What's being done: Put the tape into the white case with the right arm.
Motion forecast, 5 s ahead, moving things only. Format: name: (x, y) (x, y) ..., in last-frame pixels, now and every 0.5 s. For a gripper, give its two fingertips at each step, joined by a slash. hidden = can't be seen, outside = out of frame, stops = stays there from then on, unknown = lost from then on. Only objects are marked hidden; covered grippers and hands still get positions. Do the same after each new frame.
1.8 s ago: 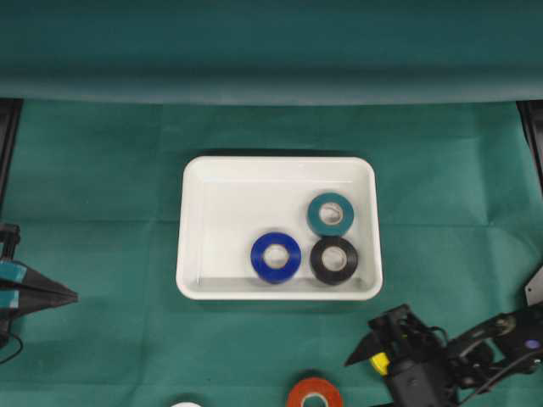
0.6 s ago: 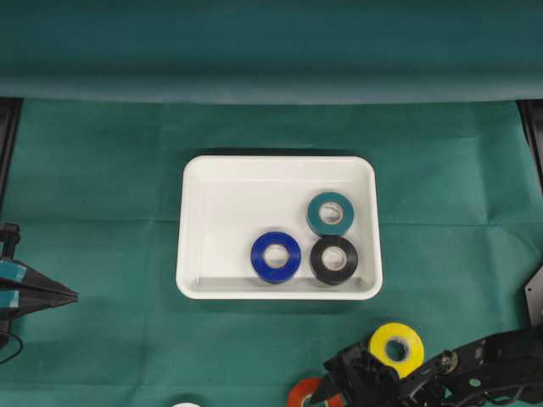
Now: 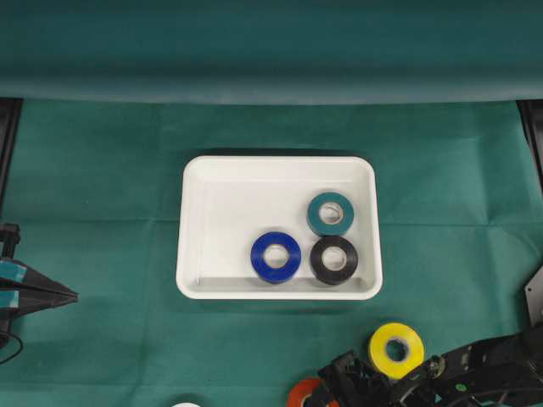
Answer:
red tape roll: (314, 405) (311, 405) (309, 404) (287, 405) (266, 405) (244, 386) (228, 284) (233, 213) (235, 199) (234, 205) (234, 210)
right gripper: (305, 405)/(327, 405) (307, 405)/(321, 405) (306, 405)/(318, 405) (287, 405)/(298, 405) (267, 405)/(277, 405) (246, 388)/(255, 393) (226, 289)/(232, 312) (229, 218)/(229, 240) (230, 201)/(230, 225) (255, 200)/(255, 232) (294, 198)/(295, 239)

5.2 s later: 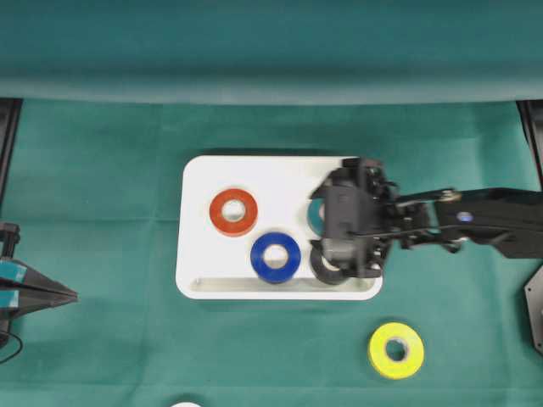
right gripper: (309, 197)/(310, 242) (345, 216)/(347, 261) (381, 235)/(384, 281) (406, 267)/(415, 314) (418, 302)/(433, 348) (422, 324)/(442, 368) (410, 339)/(432, 380) (394, 348)/(418, 388) (390, 350)/(413, 388) (387, 352)/(408, 384) (386, 353)/(399, 373)

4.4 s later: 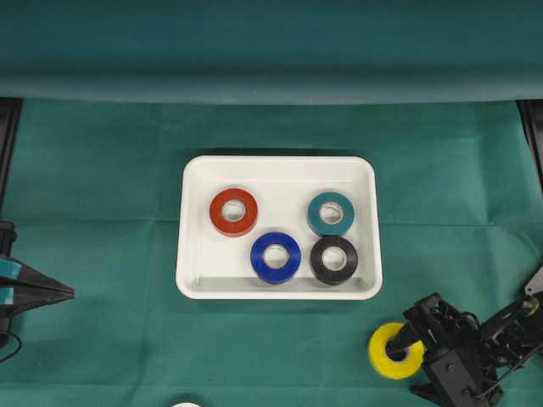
yellow tape roll: (396, 350) (391, 344) (379, 348) (351, 355) (323, 362) (285, 344) (250, 321) (230, 277) (233, 252) (229, 255) (222, 259)
right gripper: (387, 352)/(410, 388) (389, 352)/(402, 372) (379, 356)/(390, 377) (352, 363)/(362, 384) (324, 370)/(334, 392) (285, 352)/(294, 374) (250, 328)/(257, 351) (228, 282)/(233, 305) (230, 256)/(233, 279) (227, 255)/(230, 283) (238, 237)/(241, 283)

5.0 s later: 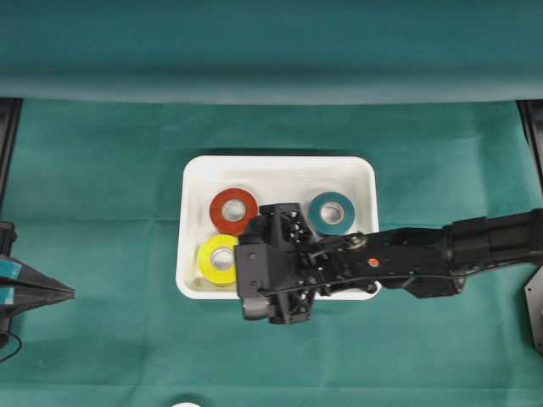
right gripper: (236, 237)/(238, 283) (326, 237)/(326, 289) (405, 261)/(411, 307) (415, 271)/(425, 318) (420, 311)/(437, 355) (404, 317)/(420, 360) (315, 354)/(334, 389) (238, 388)/(259, 405) (197, 405)/(218, 405) (186, 405)/(207, 405) (184, 405)/(201, 405)

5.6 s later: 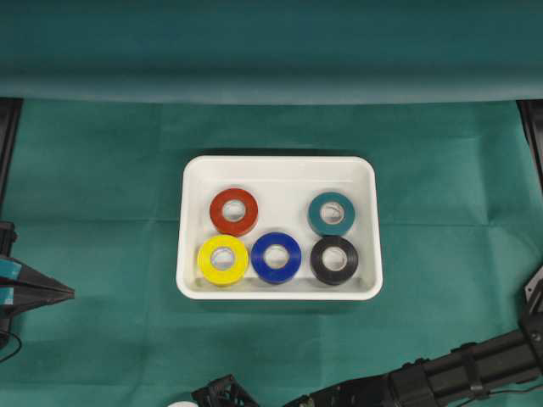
white tape roll: (183, 405) (183, 405) (180, 405) (182, 399) (189, 347) (205, 255) (220, 203) (268, 202) (285, 202) (284, 204) (283, 209)
right gripper: (181, 405)/(194, 405) (181, 405)/(193, 405) (180, 405)/(191, 405) (185, 405)/(193, 405) (187, 358)/(194, 379) (200, 261)/(205, 284) (218, 208)/(216, 231) (267, 208)/(268, 231) (281, 210)/(281, 230) (280, 211)/(279, 232) (283, 203)/(283, 240)

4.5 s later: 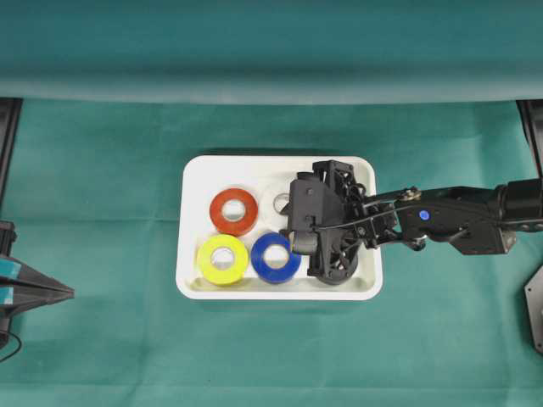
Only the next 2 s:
right gripper: (280, 212)/(279, 231) (282, 203)/(282, 239) (315, 204)/(313, 246) (362, 209)/(359, 255) (405, 223)/(403, 268)

